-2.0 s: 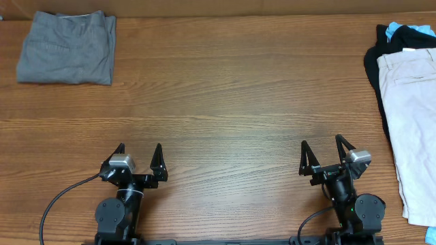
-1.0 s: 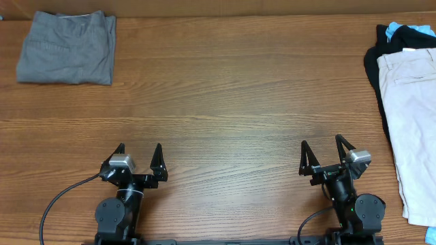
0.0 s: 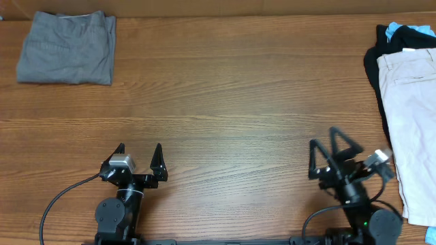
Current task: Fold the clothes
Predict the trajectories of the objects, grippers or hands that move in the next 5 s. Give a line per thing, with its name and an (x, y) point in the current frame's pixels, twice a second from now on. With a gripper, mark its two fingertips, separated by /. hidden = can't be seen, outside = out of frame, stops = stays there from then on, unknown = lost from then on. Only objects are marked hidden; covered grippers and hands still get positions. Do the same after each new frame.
beige shorts: (417, 132) (417, 132) (417, 132) (417, 132) (417, 132) (417, 132) (417, 132) (417, 132) (418, 129) (418, 125) (344, 118)
robot's right gripper: (315, 137)/(335, 126) (351, 47)/(385, 62) (373, 38)/(408, 47) (376, 70)/(405, 71) (383, 76)/(402, 76) (379, 76)/(398, 77) (384, 77)/(396, 77) (390, 78)/(391, 78) (394, 75)/(394, 75) (418, 50)/(418, 50) (309, 31)/(309, 31)

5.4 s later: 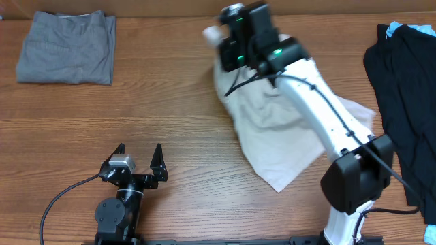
beige shorts: (285, 112) (252, 116) (219, 119) stops
robot's left gripper: (124, 144)/(158, 144) (124, 144)/(158, 144) (124, 144)/(158, 144) (124, 139)/(161, 143) (137, 128)/(174, 141) (124, 111)/(158, 116) (105, 131)/(135, 124) (101, 148)/(130, 138) (108, 140)/(129, 132) (110, 139)/(129, 131) (112, 139)/(128, 133)
robot's right gripper: (211, 54)/(212, 54) (151, 84)/(176, 70) (273, 58)/(309, 65) (307, 86)/(343, 104) (288, 144)/(320, 161) (265, 169)/(293, 180) (260, 167)/(288, 179) (261, 168)/(288, 179) (261, 173)/(285, 183) (258, 178)/(283, 187) (262, 181)/(281, 188)

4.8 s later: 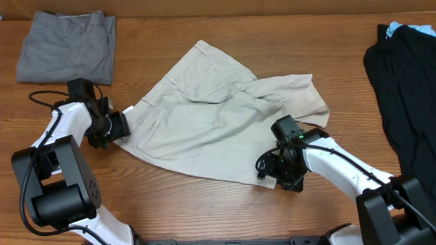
beige shorts: (219, 119) (219, 119) (220, 120) (220, 120) (213, 114) (203, 112) (208, 119) (210, 108) (208, 98) (196, 101) (185, 109)
robot's left gripper: (111, 140)/(129, 132) (113, 139)/(127, 133) (114, 138)/(127, 133) (123, 143)/(124, 143) (115, 124)/(116, 123) (89, 105)/(90, 104) (84, 113)/(86, 113) (64, 101)/(66, 101) (90, 49)/(92, 49) (85, 66)/(86, 65) (81, 74)/(82, 73)
robot's right gripper: (259, 179)/(283, 187) (267, 183)/(275, 186) (272, 185)/(272, 185) (277, 187)/(277, 187) (298, 149)/(299, 149) (342, 109)/(342, 109) (414, 98)/(414, 98) outside (313, 8)/(313, 8) (279, 9)/(279, 9) (267, 52)/(267, 52)

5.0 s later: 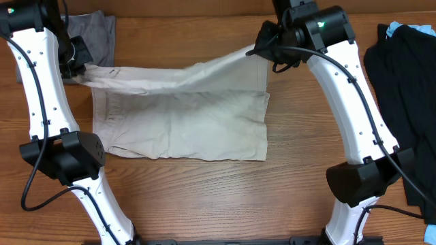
beige shorts: (185, 109) (184, 113) (185, 116) stops
robot's left gripper: (81, 74)/(82, 73) (94, 84)/(95, 83) (96, 117)/(97, 117) (87, 137)/(103, 130) (109, 107)/(110, 107) (125, 120)/(125, 120) (106, 136)/(107, 136) (104, 137)/(104, 136) (74, 122)/(86, 113) (76, 137)/(100, 118) (92, 135)/(108, 120)
robot's right gripper: (267, 52)/(267, 52) (274, 74)/(274, 74) (263, 103)/(263, 103) (268, 120)/(289, 123) (252, 99)/(267, 100) (244, 120)/(248, 121) (252, 137)/(254, 137) (258, 138)/(259, 138) (270, 108)/(296, 117) (290, 99)/(321, 113) (290, 99)/(321, 112)

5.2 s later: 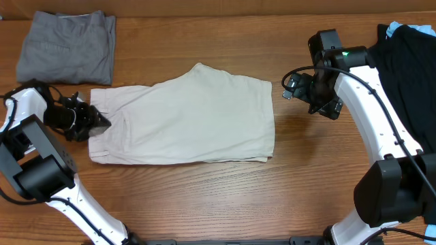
beige shorts: (187, 119) (171, 117) (170, 116) (191, 114) (207, 113) (217, 113) (226, 114) (224, 114) (221, 114) stops
robot's left gripper: (101, 132)/(111, 124) (105, 128)/(105, 128) (90, 102)/(90, 102) (164, 81)/(164, 81) (204, 89)/(204, 89) (230, 100)/(230, 100) (249, 113)/(249, 113) (233, 120)/(262, 122) (180, 78)/(200, 74) (170, 102)/(193, 96) (183, 111)/(197, 108)

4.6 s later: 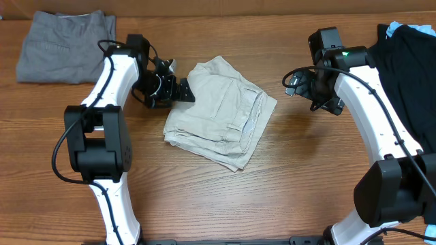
beige shorts: (220, 114) (220, 113) (209, 94) (159, 56) (108, 46) (87, 43) (84, 43) (82, 44) (80, 45) (78, 46) (76, 46)
robot's left gripper: (174, 104)/(195, 99) (191, 109)/(193, 108) (180, 85)/(181, 84) (135, 48)/(135, 48) (91, 33)/(92, 33) (58, 31)/(59, 31) (50, 36)/(51, 36) (8, 52)/(33, 46) (40, 45)/(40, 45) (45, 68)/(45, 68) (29, 64)/(36, 61)

